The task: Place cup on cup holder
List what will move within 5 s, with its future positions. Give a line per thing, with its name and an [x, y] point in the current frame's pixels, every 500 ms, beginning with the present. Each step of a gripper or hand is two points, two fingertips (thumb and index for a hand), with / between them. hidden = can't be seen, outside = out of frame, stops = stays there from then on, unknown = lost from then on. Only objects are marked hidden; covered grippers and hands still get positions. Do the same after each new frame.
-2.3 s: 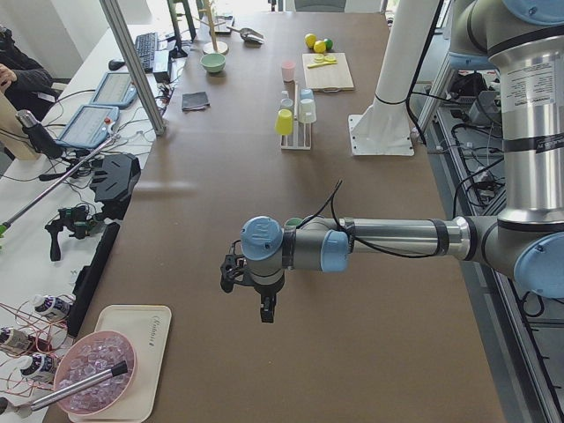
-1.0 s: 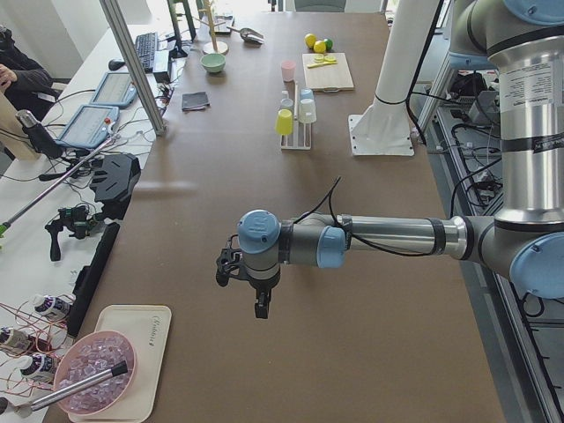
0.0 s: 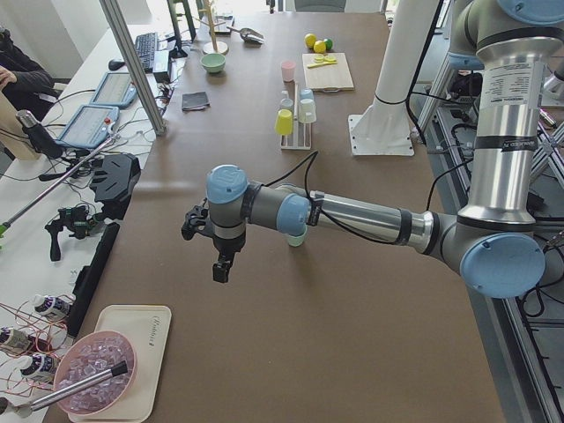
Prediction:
robot's left gripper: [224, 278]/[237, 251] [219, 241]/[237, 222] [220, 211]/[241, 200] [216, 190]/[241, 188] [226, 184]/[251, 186] [247, 188]/[271, 190] [264, 192]/[288, 194] [274, 203]/[298, 204] [280, 215]/[305, 215] [283, 221]/[307, 222] [284, 229]/[308, 230]
robot's right gripper: [272, 16]/[268, 8] [269, 22]/[264, 15] [266, 27]/[260, 20] [264, 35]/[257, 28] [265, 39]/[256, 32] [269, 45]/[260, 37] [265, 57]/[256, 48] [273, 67]/[263, 58] [278, 67]/[267, 59] [281, 72]/[271, 64] [284, 76]/[274, 69]

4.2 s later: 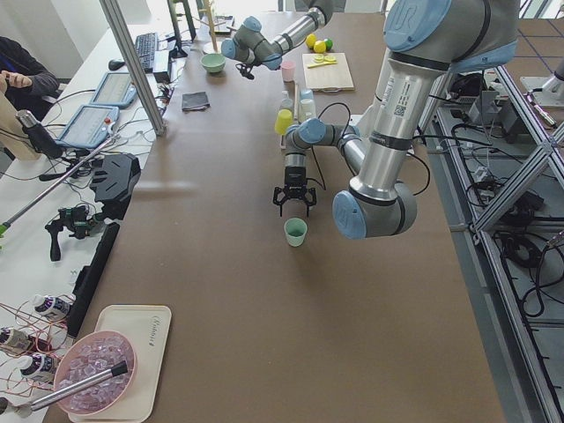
green cup: [295, 232] [295, 232] [295, 232] [294, 232] [292, 233] [289, 234] [282, 231] [265, 216] [251, 210] [237, 205] [231, 197]
robot's left gripper: [282, 217]/[306, 218] [283, 225]/[307, 226] [284, 232]/[308, 233] [282, 239]/[307, 241] [281, 244]/[306, 246] [282, 247]/[304, 248] [273, 240]/[291, 242] [255, 224]/[274, 226] [239, 214]/[258, 218] [223, 209]/[242, 213] [216, 205]/[235, 207]
robot's right gripper: [280, 69]/[269, 62] [282, 74]/[272, 67] [286, 78]/[276, 70] [289, 79]/[278, 72] [290, 78]/[279, 70] [292, 77]/[281, 70] [293, 76]/[281, 68] [294, 75]/[283, 68] stops

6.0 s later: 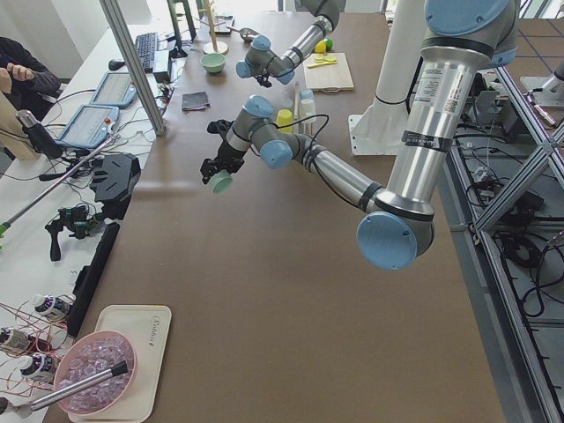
green cup: [221, 182] [225, 154] [245, 134] [274, 120] [294, 108] [311, 97] [317, 95] [313, 102] [310, 107] stops
pink cup: hidden [279, 55] [273, 59] [263, 65] [259, 66] [257, 64] [259, 65] [264, 69] [269, 72] [276, 75] [282, 78]
hand on the right: [13, 65]/[8, 70] [9, 70]/[3, 73] [7, 67]/[1, 71] [6, 60]/[0, 66] stops
robot's left gripper: [205, 182]/[221, 180] [211, 158]/[227, 155] [227, 131]/[244, 128] [261, 120]/[279, 116] [289, 105]/[306, 102] [306, 91]/[322, 89] [306, 92]/[321, 91] [302, 98]/[317, 98] [301, 102]/[316, 101] stops
robot's right gripper: [293, 66]/[284, 61] [289, 58]/[280, 53] [282, 56]/[273, 51] [273, 67]/[263, 62] [266, 74]/[256, 69] [265, 69]/[254, 66] [264, 69]/[252, 66] [269, 81]/[257, 77] [277, 77]/[263, 73] [283, 81]/[269, 78] [289, 83]/[275, 81]

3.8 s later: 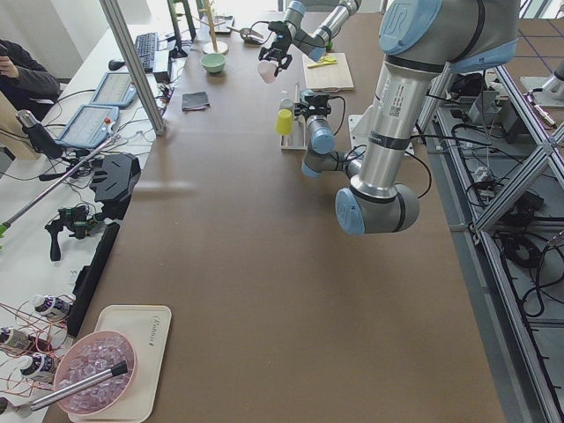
green cup: [310, 107] [310, 108] [309, 110] hidden hidden hidden hidden [303, 120] stops
pink cup: [267, 71] [273, 74] [280, 77] [283, 80] [283, 82] [283, 84] [284, 86] [286, 90] [286, 96] stops
robot's left gripper: [301, 101]/[316, 100] [301, 103]/[316, 103] [300, 104]/[317, 103] [298, 103]/[319, 103] [292, 103]/[313, 102] [272, 104]/[292, 103] [253, 120]/[273, 117] [247, 156]/[266, 152] [254, 197]/[271, 187] [259, 241]/[271, 221] [268, 282]/[274, 255]
robot's right gripper: [274, 77]/[261, 73] [281, 79]/[267, 76] [287, 82]/[272, 80] [292, 84]/[277, 83] [292, 86]/[277, 85] [290, 89]/[276, 87] [291, 90]/[277, 89] [294, 89]/[276, 88] [291, 84]/[272, 82] [278, 66]/[259, 66] [262, 48]/[250, 49]

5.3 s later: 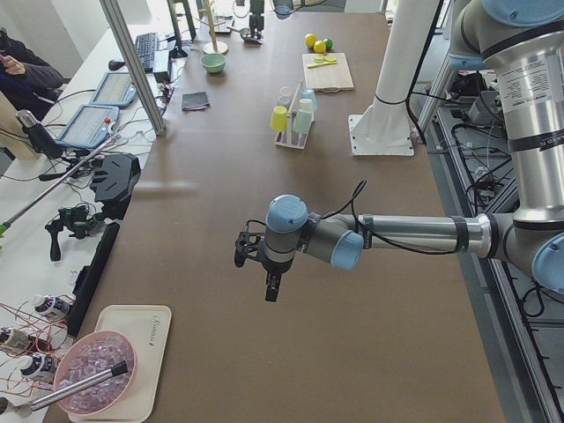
hand on the right: [6, 58]/[1, 61] [6, 58]/[1, 60] [5, 58]/[0, 60] [8, 55]/[3, 55] [12, 48]/[7, 46] [16, 42]/[12, 36] [15, 39]/[10, 32] stops
robot's left gripper: [270, 297]/[274, 268] [285, 319]/[288, 288] [292, 322]/[292, 290] [290, 319]/[291, 287] [287, 314]/[288, 282] [284, 309]/[286, 277] [282, 307]/[284, 276] [279, 301]/[281, 270] [273, 296]/[276, 265] stops
robot's right gripper: [259, 41]/[253, 40] [261, 29]/[261, 22] [264, 15]/[266, 6] [269, 10]/[272, 1] [273, 6]/outside stops

